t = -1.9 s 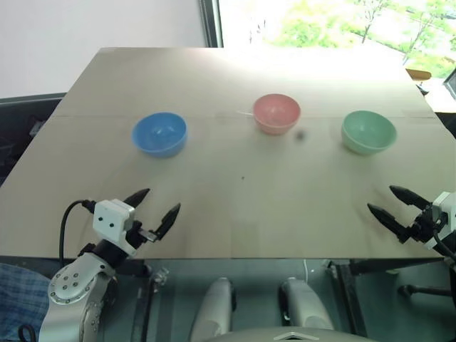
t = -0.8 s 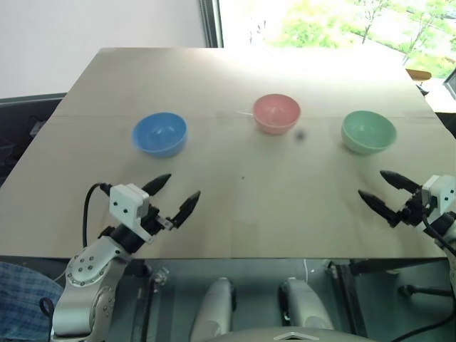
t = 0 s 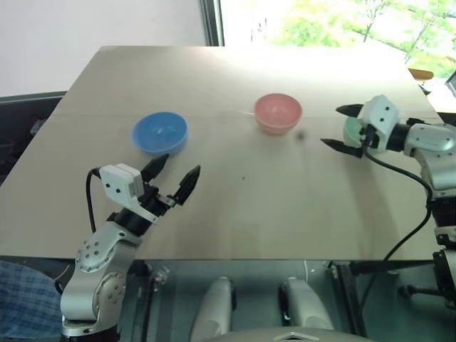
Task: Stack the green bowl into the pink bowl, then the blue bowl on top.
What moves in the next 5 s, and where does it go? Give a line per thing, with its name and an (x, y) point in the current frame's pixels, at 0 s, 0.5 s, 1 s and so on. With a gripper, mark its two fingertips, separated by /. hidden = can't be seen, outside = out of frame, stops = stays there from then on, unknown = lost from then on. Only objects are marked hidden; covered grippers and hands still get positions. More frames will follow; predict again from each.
pink bowl: (276, 114) (276, 114) (274, 113) (277, 105) (275, 113) (259, 147) (252, 162) stops
green bowl: (368, 133) (368, 133) (368, 133) (368, 133) (368, 133) (368, 133) (368, 133) (368, 133) (369, 132) (365, 128) (343, 112)
left gripper: (169, 154)/(199, 165) (165, 152)/(197, 162) (159, 154)/(192, 162) (158, 155)/(192, 163) (159, 154)/(193, 164) (169, 152)/(202, 164) (184, 148)/(215, 162) (202, 142)/(230, 159) (209, 142)/(235, 160) (206, 143)/(233, 161) (203, 145)/(231, 163)
right gripper: (336, 109)/(320, 139) (296, 123)/(294, 152) (286, 119)/(279, 143) (285, 119)/(280, 135) (281, 128)/(278, 139) (269, 160)/(274, 178) (280, 143)/(283, 175) (340, 119)/(330, 145) (367, 123)/(345, 142) (354, 137)/(338, 154) (333, 125)/(320, 138)

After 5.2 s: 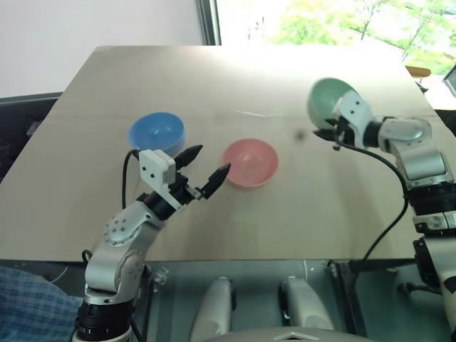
green bowl: (334, 105) (262, 109) (259, 158) (254, 165) stops
blue bowl: (160, 134) (160, 134) (160, 134) (160, 134) (160, 134) (159, 131) (159, 129) (153, 129) (176, 129) (220, 130) (255, 146)
left gripper: (202, 145)/(231, 163) (202, 145)/(230, 163) (195, 149)/(223, 165) (184, 138)/(214, 153) (159, 131)/(187, 147) (147, 132)/(174, 150) (150, 136)/(178, 155) (157, 138)/(175, 150) (186, 141)/(194, 149) (227, 147)/(231, 153) (261, 144)/(262, 160)
right gripper: (324, 120)/(312, 132) (258, 131)/(251, 148) (243, 143)/(241, 172) (297, 117)/(286, 141) (343, 120)/(333, 144) (350, 124)/(342, 149) (350, 125)/(342, 149) (349, 126)/(341, 151) (349, 129)/(341, 153) (349, 132)/(341, 156) (349, 134)/(341, 158)

